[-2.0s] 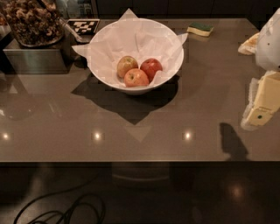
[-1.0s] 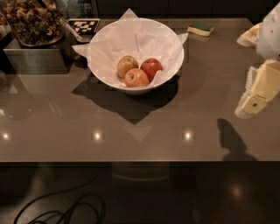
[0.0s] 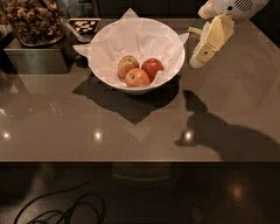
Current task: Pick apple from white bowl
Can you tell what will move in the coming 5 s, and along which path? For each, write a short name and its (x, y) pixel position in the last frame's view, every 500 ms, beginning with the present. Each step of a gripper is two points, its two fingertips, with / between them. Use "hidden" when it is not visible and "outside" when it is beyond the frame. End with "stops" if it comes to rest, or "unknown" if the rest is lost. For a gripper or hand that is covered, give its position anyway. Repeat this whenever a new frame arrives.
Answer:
robot gripper: (194, 64)/(200, 14) (179, 63)/(184, 15) (163, 62)/(168, 17) (149, 61)/(154, 19) (135, 63)/(142, 22) (132, 61)/(136, 31) (128, 59)/(130, 41) (124, 62)/(127, 43) (123, 61)/(128, 44) (123, 61)/(128, 45) (123, 60)/(130, 49)

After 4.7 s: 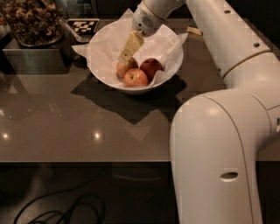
robot gripper: (122, 60)/(128, 45) (123, 60)/(131, 51) (118, 63)/(129, 54) (113, 68)/(127, 56) (112, 72)/(126, 58) (113, 73)/(126, 58) (117, 73)/(128, 58) (121, 73)/(130, 59) (121, 75)/(131, 60) stops

